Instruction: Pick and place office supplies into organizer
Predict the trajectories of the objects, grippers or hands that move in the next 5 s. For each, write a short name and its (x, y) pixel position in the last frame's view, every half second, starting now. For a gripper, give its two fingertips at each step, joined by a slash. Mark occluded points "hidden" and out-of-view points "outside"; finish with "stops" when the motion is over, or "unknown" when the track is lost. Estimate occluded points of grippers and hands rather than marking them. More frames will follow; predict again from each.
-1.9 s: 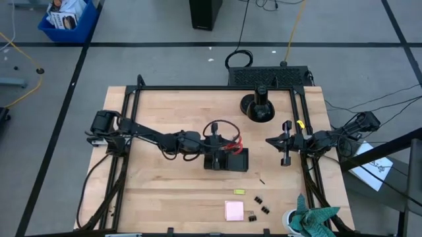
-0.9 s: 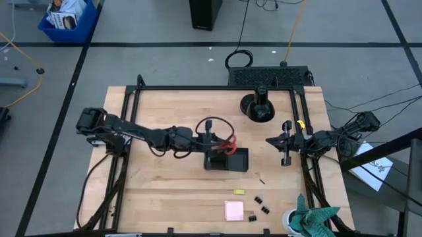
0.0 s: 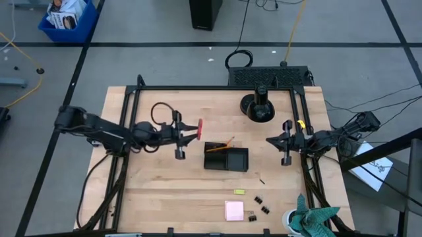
red-handled scissors: (200, 130) (215, 135) (220, 139) (221, 141) (221, 144) stops
robot's left gripper: (200, 128)/(201, 134) (216, 131)/(217, 136) (220, 138)/(220, 143) (221, 140)/(222, 145) (221, 142)/(222, 146) (221, 141)/(221, 147) (214, 144)/(215, 151) (187, 161)/(187, 162) (192, 171)/(192, 171) (193, 170)/(193, 171) (196, 162)/(196, 162)
robot's right gripper: (267, 140)/(267, 139) (267, 139)/(267, 139) (267, 139)/(267, 139) (268, 138)/(268, 138) (268, 138)/(268, 138) (268, 138)/(268, 138) (267, 139)/(268, 139) (265, 142)/(265, 142) (266, 153)/(266, 152) (256, 160)/(255, 157) (258, 184)/(257, 180)

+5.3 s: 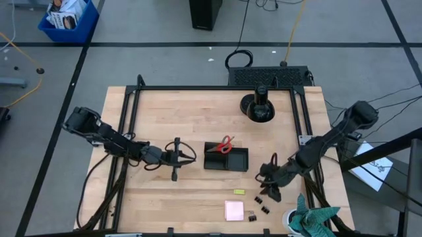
black binder clip: (258, 199) (258, 199) (258, 199) (258, 199) (249, 197) (237, 183) (224, 168) (222, 165) stops
robot's left gripper: (196, 159)/(196, 161) (196, 157)/(196, 158) (196, 157)/(196, 158) (196, 158)/(196, 158) (196, 157)/(196, 158) (196, 155)/(196, 156) (195, 148)/(195, 149) stops
robot's right gripper: (260, 194)/(260, 188) (261, 204)/(261, 198) (258, 205)/(258, 198) (258, 201)/(259, 197) (251, 197)/(251, 197) (228, 171)/(228, 171) (219, 164)/(219, 164) stops

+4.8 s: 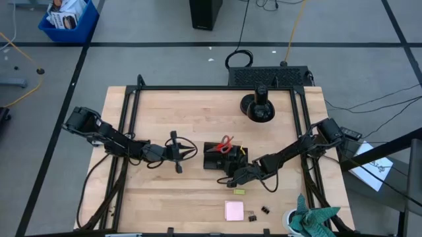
robot's right gripper: (219, 164)/(220, 161) (223, 174)/(223, 168) (249, 210)/(246, 204) (253, 212)/(251, 207) (253, 218)/(251, 213) stops

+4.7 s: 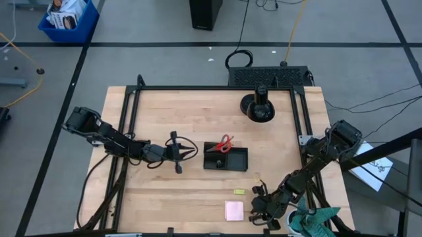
black binder clip: (253, 217) (252, 218) (246, 209) (236, 193) (226, 178) (221, 172) (218, 168) (214, 165) (210, 163) stops
robot's right gripper: (254, 221)/(252, 215) (253, 222)/(251, 216) (252, 220)/(252, 219) (247, 215)/(247, 214) (229, 182)/(229, 182) (218, 166)/(218, 166) (212, 164)/(212, 164) (214, 164)/(214, 164) (214, 165)/(214, 163) (216, 176)/(216, 173) (247, 206)/(245, 203)

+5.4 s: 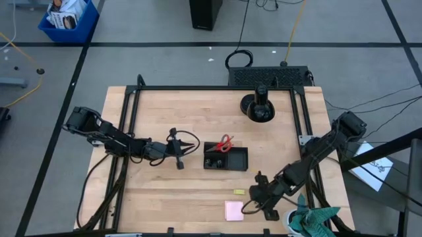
black binder clip: hidden (266, 210) (266, 210) (266, 210) (265, 209) (265, 207) (262, 204) (240, 186) (222, 169) (216, 164) (216, 163)
robot's right gripper: (256, 208)/(255, 205) (265, 206)/(266, 203) (267, 212)/(268, 205) (266, 213)/(268, 207) (267, 212)/(267, 208) (270, 207)/(270, 206) (262, 203)/(262, 203) (242, 188)/(242, 188) (223, 167)/(223, 167) (218, 160)/(218, 160) (220, 162)/(220, 162)

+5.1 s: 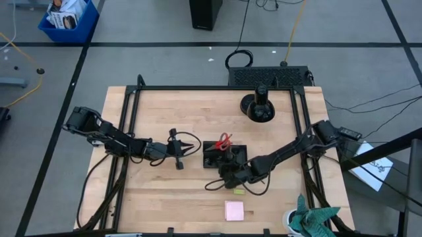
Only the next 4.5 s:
robot's right gripper: (220, 162)/(220, 162) (219, 165)/(219, 162) (221, 176)/(221, 170) (236, 193)/(236, 186) (241, 196)/(240, 188) (241, 196)/(241, 188) (241, 193)/(241, 190) (239, 190)/(239, 188) (236, 187)/(236, 186) (236, 194)/(236, 193)

